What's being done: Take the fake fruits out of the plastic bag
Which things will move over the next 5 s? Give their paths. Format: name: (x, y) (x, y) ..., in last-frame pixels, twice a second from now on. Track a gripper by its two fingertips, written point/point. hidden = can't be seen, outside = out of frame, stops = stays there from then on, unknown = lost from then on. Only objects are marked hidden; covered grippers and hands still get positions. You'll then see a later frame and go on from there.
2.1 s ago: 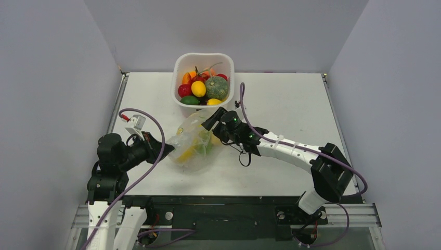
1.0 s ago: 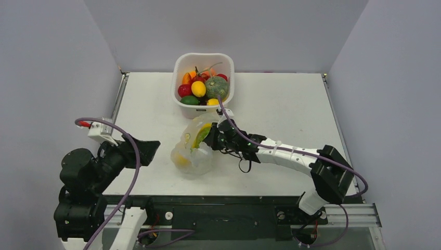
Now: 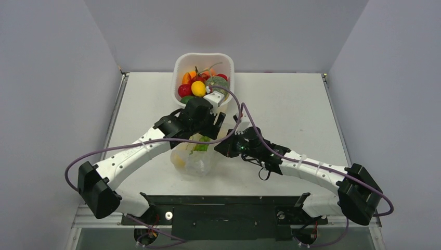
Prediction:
translucent plastic bag: (197, 146) (200, 145) (177, 149) (185, 138) (188, 136) (189, 135) (187, 134) (182, 144) stops
yellow mango: (179, 162) (184, 165) (160, 176) (178, 174) (182, 171) (183, 171) (183, 171) (179, 173) (178, 174) (178, 174) hidden
green grape bunch: (202, 144) (201, 144) (164, 154) (177, 151) (179, 149) (180, 147) stops
round yellow pear: hidden (196, 127) (170, 139) (182, 137) (186, 134) (187, 133) (187, 133) (187, 138) stops
yellow banana: (195, 141) (192, 131) (152, 142) (164, 146) (169, 143) (170, 142) (170, 142) (174, 140) (174, 140) (174, 140) (174, 144)
robot's left gripper: (204, 121)/(218, 129) (178, 112)/(179, 112) (142, 126)/(143, 125) (148, 118)/(149, 118) (157, 127)/(158, 127) (159, 125)/(160, 125) (159, 125)/(160, 124) (157, 124)/(157, 123) (153, 132)/(158, 128) (160, 141)/(168, 137) (166, 150)/(167, 149)
robot's right gripper: (214, 148)/(216, 148) (218, 152)/(220, 151) (225, 145)/(227, 145) (220, 121)/(222, 120) (222, 128)/(240, 124) (215, 138)/(230, 148) (201, 147)/(203, 148) (202, 187)/(203, 186) (204, 184)/(215, 173) (211, 164)/(224, 152) (184, 154)/(189, 150)

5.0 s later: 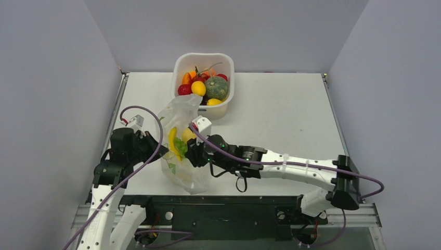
translucent plastic bag: (183, 145) (185, 152) (183, 157) (182, 154) (179, 160) (181, 160) (185, 154) stops
yellow mango: hidden hidden hidden hidden (165, 169) (167, 167) (172, 137) (192, 118) (215, 97) (231, 76) (213, 76)
green grape bunch: (183, 147) hidden hidden (178, 170) (179, 173) (182, 168) (194, 154) (195, 151) stops
round yellow pear: (189, 135) (189, 139) (187, 139) (187, 142) (186, 146) (189, 140) hidden hidden hidden (195, 135) (196, 135)
yellow banana: (174, 144) (172, 149) (171, 151) (170, 153) (170, 151) (176, 143) (178, 146) (179, 145) stops
robot's left gripper: (166, 149)/(167, 149) (164, 163)/(165, 163) (163, 165)/(164, 164) (167, 153)/(168, 153) (167, 160)/(168, 159) (166, 161)/(167, 161) (165, 161)/(166, 161) (162, 160)/(163, 159) (159, 159)/(160, 159) stops
robot's right gripper: (185, 154)/(190, 150) (179, 159)/(188, 152) (175, 166)/(187, 156) (174, 174)/(184, 163) (171, 185)/(181, 174) (178, 172)/(186, 165) (175, 148)/(185, 140) (182, 151)/(189, 142) (208, 137)/(216, 129) (225, 87)/(236, 88) (209, 87)/(219, 87)

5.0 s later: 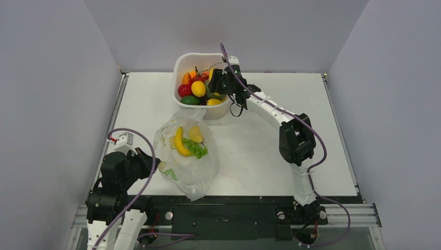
yellow mango: (213, 76) (213, 94) stops
green grape bunch: (195, 148) (195, 148) (195, 148) (195, 148) (194, 147) hidden hidden hidden hidden (182, 148) (191, 144)
robot's left gripper: (158, 159)/(159, 159) (158, 159)/(159, 159) (159, 159)/(160, 159) (160, 160)/(161, 159) (163, 162)/(164, 162) (164, 169)/(165, 169) stops
robot's right gripper: (209, 87)/(219, 87) (203, 88)/(218, 86) (220, 100)/(236, 98) (219, 144)/(232, 137) (189, 162)/(197, 153) (190, 157)/(198, 149) (191, 156)/(203, 145) (191, 153)/(196, 148) (191, 149)/(192, 148) (183, 148)/(185, 146) (192, 145)/(194, 143)

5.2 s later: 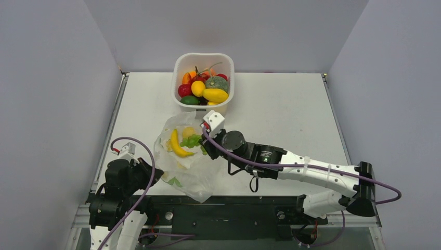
green grape bunch: (194, 142) (205, 115) (212, 89) (219, 63) (216, 63) (214, 67) (217, 69) stops
robot's right gripper: (199, 140)/(201, 138) (242, 112)/(244, 111) (245, 79)/(247, 79) (226, 58)/(228, 59) (214, 64)/(216, 65) (212, 70)/(221, 70) (221, 77)/(231, 78) (229, 140)/(239, 137) (207, 156)/(215, 147) (183, 153)/(192, 143) (181, 148)/(193, 133)

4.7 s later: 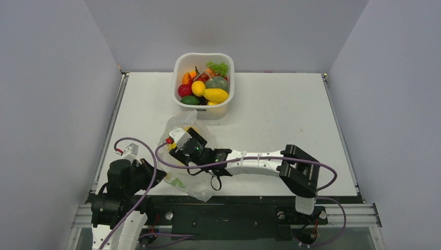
round yellow pear: (190, 133) (185, 137) (181, 139) (178, 140) (175, 141) (191, 129) (217, 110) (222, 84) (216, 57) (211, 64) (204, 66)
robot's left gripper: (164, 173)/(165, 172) (163, 178)/(164, 177) (163, 179)/(164, 178) (162, 178)/(163, 177) (163, 174)/(164, 173) (162, 169)/(163, 168) (155, 167)/(157, 167) (153, 171)/(154, 170) (156, 172)/(157, 172) (159, 174)/(160, 173) (160, 174)/(161, 174)
robot's right gripper: (181, 151)/(192, 138) (181, 145)/(194, 129) (179, 141)/(194, 127) (184, 138)/(195, 128) (174, 147)/(185, 136) (185, 163)/(193, 149) (212, 123)/(224, 111) (210, 78)/(225, 76) (210, 58)/(222, 61) (205, 61)/(219, 63) (204, 66)/(220, 67)

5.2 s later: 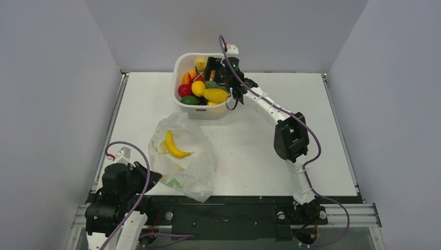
robot's right gripper: (204, 73)/(221, 73) (215, 106)/(233, 104) (210, 142)/(226, 133) (173, 160)/(183, 150) (171, 159)/(179, 151) (171, 159)/(182, 149) (169, 153)/(173, 149) (173, 152)/(176, 150) (178, 151)/(180, 150) (171, 151)/(180, 143) (171, 147)/(182, 138)

